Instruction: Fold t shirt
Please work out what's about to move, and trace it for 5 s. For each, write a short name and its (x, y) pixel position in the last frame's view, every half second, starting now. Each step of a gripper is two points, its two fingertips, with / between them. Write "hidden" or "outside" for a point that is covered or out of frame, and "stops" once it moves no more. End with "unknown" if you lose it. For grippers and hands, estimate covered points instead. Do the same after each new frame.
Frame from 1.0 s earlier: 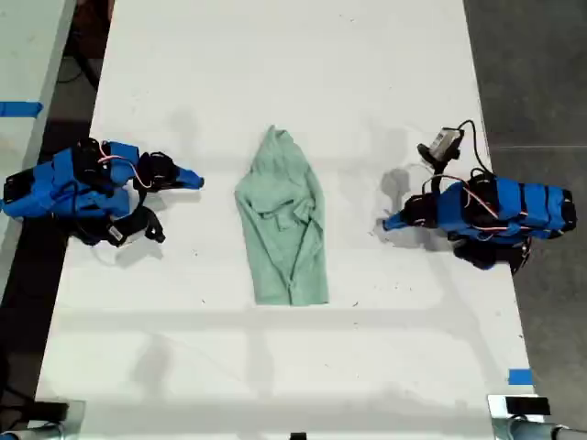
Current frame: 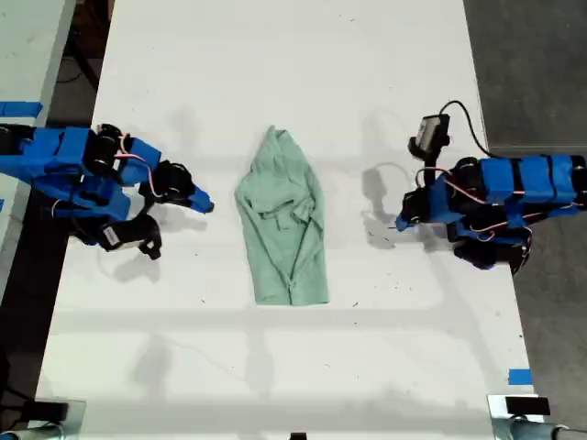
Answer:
green t-shirt: (283, 222) (283, 222) (283, 222) (283, 222) (283, 223) (283, 223) (280, 214) (280, 186) (278, 172) stops
robot's left gripper: (210, 212)/(210, 212) (238, 252)/(255, 254) (245, 264)/(263, 265) (252, 265)/(253, 265) (255, 266)/(255, 266) (257, 266)/(257, 266) (260, 256)/(260, 256) (259, 173)/(259, 173) (241, 143)/(242, 143) (238, 157)/(259, 157) (206, 107)/(226, 99)
robot's right gripper: (401, 227)/(401, 227) (357, 264)/(334, 268) (346, 275)/(325, 280) (347, 277)/(328, 281) (335, 289)/(319, 292) (323, 293)/(321, 293) (310, 260)/(307, 260) (288, 177)/(286, 177) (308, 133)/(306, 133) (322, 148)/(300, 150) (355, 102)/(326, 100)

